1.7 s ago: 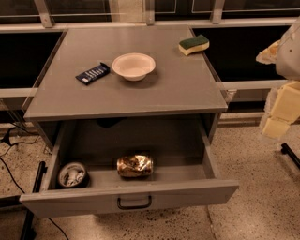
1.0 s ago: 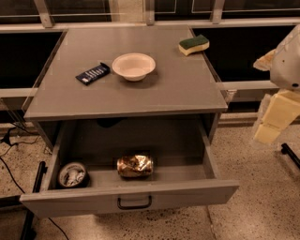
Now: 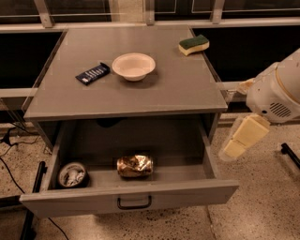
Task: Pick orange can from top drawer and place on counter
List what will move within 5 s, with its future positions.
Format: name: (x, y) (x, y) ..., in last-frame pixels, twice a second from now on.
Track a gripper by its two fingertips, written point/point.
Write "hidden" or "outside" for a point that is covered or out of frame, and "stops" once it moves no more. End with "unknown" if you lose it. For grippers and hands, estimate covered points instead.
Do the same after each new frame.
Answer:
robot gripper with yellow fingers: (225, 158)/(237, 88) (224, 160)/(235, 90) (217, 166)/(229, 99) (202, 174)/(217, 111) (188, 177)/(206, 117) (181, 177)/(198, 124) (175, 168)/(185, 139) (168, 160)/(170, 151) (158, 160)/(158, 156) (147, 163)/(147, 159) (138, 164)/(137, 160)

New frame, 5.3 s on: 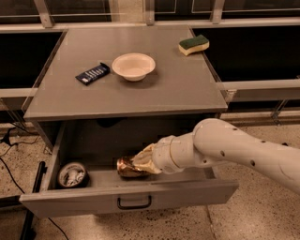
orange can: (135, 166) (135, 166) (135, 166) (135, 168) (135, 171) (135, 176) (135, 176) (135, 173) (135, 173) (137, 168) (142, 158)
grey drawer with black handle: (131, 167) (131, 167) (131, 167) (131, 168) (131, 172) stops
black tape roll: (74, 176) (74, 176) (74, 176) (73, 177) (72, 182) stops
robot gripper with yellow fingers: (133, 165)/(132, 160) (131, 164)/(131, 160) (130, 164)/(130, 159) (130, 170)/(132, 153) (129, 188)/(139, 136) (128, 187)/(138, 138) (127, 189)/(138, 142) (130, 189)/(137, 148) (130, 182)/(134, 159) (131, 178)/(136, 156) (135, 168)/(140, 145)

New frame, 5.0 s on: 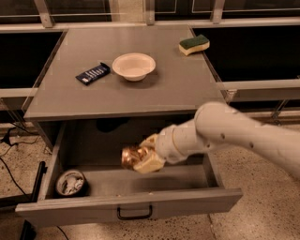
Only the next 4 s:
orange can: (142, 158) (149, 133) (153, 106) (149, 104) (142, 101) (136, 97) (135, 92) (136, 91) (136, 90)
robot gripper with yellow fingers: (135, 168)/(140, 145) (142, 143)/(147, 119) (145, 117)/(151, 92) (141, 115)/(147, 90) (135, 111)/(140, 87) (131, 106)/(135, 83) (130, 101)/(134, 79) stops

